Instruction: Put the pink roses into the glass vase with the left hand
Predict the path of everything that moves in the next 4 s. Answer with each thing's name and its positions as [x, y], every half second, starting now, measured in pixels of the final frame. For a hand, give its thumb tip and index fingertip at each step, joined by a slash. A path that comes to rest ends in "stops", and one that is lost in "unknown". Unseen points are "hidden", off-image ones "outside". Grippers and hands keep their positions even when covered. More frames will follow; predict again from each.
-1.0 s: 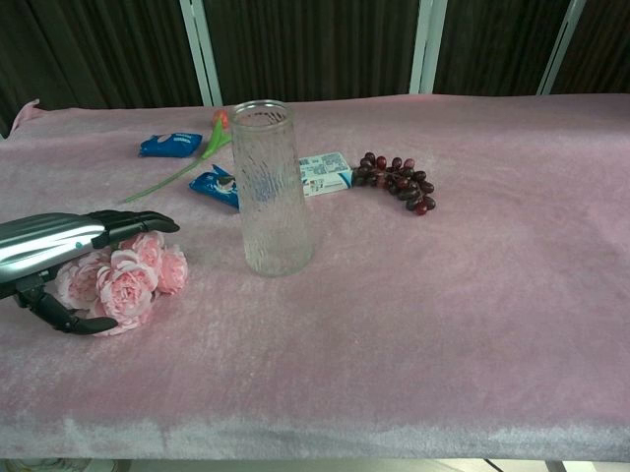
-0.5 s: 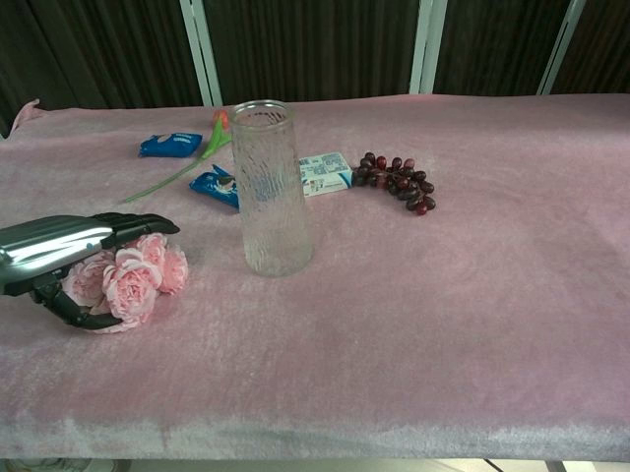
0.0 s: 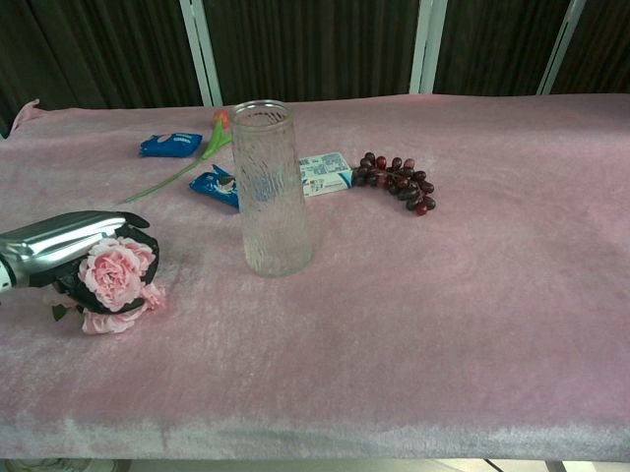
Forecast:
pink rose bouquet: [112, 281] [71, 152] [34, 39] hidden [195, 11] [219, 36] [254, 58] [268, 65] [270, 63]
left robot hand: [144, 301]/[145, 280] [128, 157]/[126, 147] outside outside outside outside [298, 10]/[293, 2] [302, 35]/[291, 8] [224, 60]/[206, 10]

